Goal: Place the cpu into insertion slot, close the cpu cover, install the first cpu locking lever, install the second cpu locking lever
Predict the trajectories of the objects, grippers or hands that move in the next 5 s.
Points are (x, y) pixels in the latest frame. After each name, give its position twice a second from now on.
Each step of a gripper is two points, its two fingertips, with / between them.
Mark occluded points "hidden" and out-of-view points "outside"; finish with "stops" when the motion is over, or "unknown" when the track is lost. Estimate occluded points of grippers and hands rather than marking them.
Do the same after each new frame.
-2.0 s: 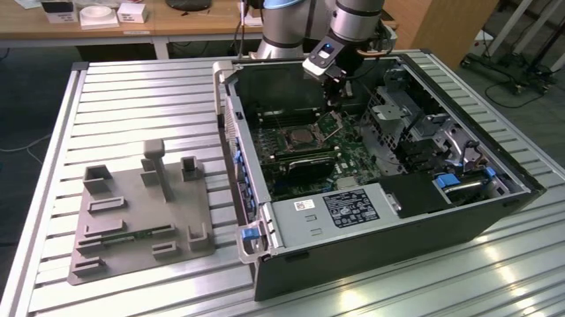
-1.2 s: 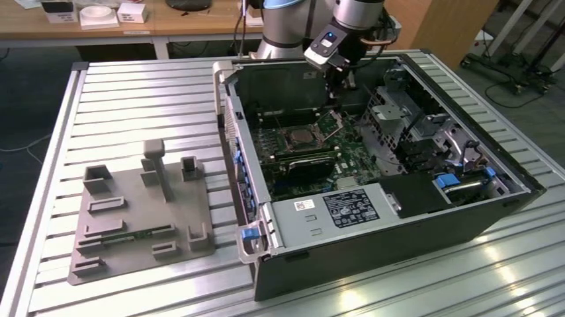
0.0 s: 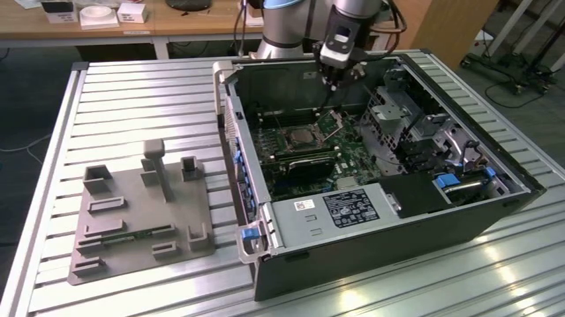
gripper: (329, 100)/(329, 100) (327, 93)/(327, 93) (326, 87)/(325, 87) (324, 80)/(323, 80) (323, 77)/(322, 77) (322, 77)/(322, 77) (322, 78)/(322, 78) (322, 80)/(321, 80) (323, 81)/(323, 81) (330, 83)/(330, 83) (332, 86)/(331, 86)

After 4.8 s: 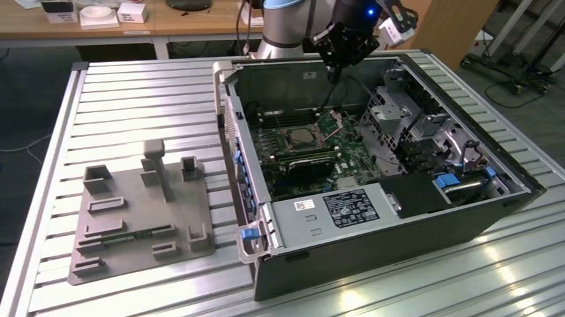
gripper: (331, 85)/(331, 85) (335, 88)/(335, 88) (342, 90)/(342, 90) (344, 92)/(344, 92) (344, 92)/(344, 92) (344, 93)/(343, 93) (344, 96)/(344, 96) (345, 98)/(345, 98) (346, 101)/(345, 101) (346, 104)/(346, 104) (346, 106)/(346, 106)

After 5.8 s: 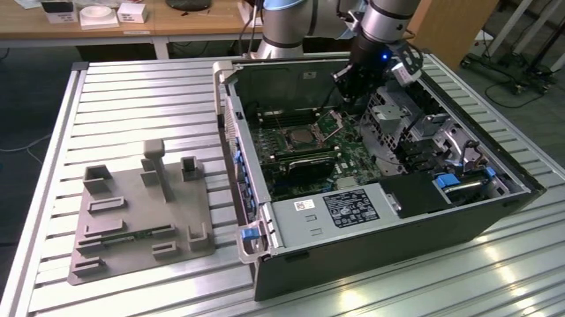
metal cpu socket cover: (328, 126) (328, 126) (328, 126) (328, 126) (328, 126) (328, 125) (327, 125) (325, 124) (323, 123) (321, 123) (316, 123)
gripper: (346, 110)/(346, 110) (345, 113)/(345, 113) (344, 116)/(344, 116) (342, 118)/(342, 118) (341, 118)/(340, 118) (339, 118)/(339, 119) (336, 119)/(336, 119) (334, 118)/(334, 118) (331, 117)/(331, 117) (327, 118)/(327, 118) (323, 118)/(322, 118)

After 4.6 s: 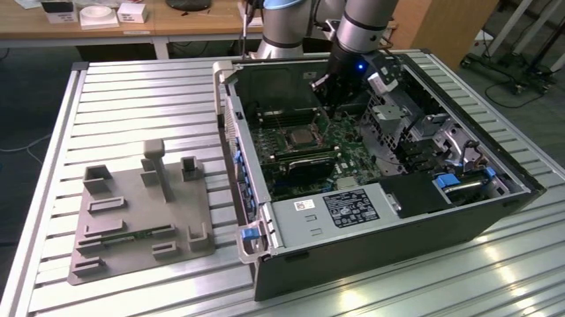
metal cpu socket cover: (320, 122) (315, 124) (309, 129) (303, 137) stops
gripper: (326, 118)/(326, 118) (322, 118)/(321, 119) (317, 119)/(317, 119) (314, 120)/(314, 120) (311, 120)/(311, 120) (308, 121)/(308, 121) (304, 121)/(304, 121) stops

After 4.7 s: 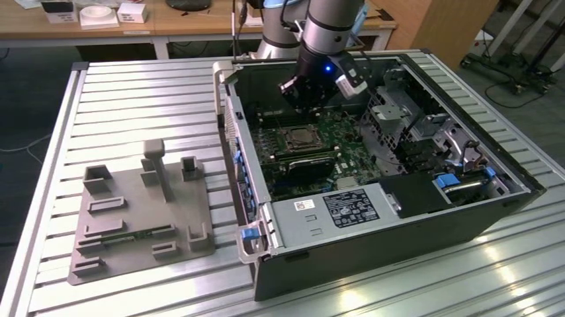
gripper: (301, 121)/(301, 121) (302, 121)/(302, 121) (302, 121)/(302, 121) (303, 121)/(303, 121) (303, 121)/(303, 121) (303, 121)/(303, 121) (295, 122)/(295, 122) (288, 123)/(288, 123) stops

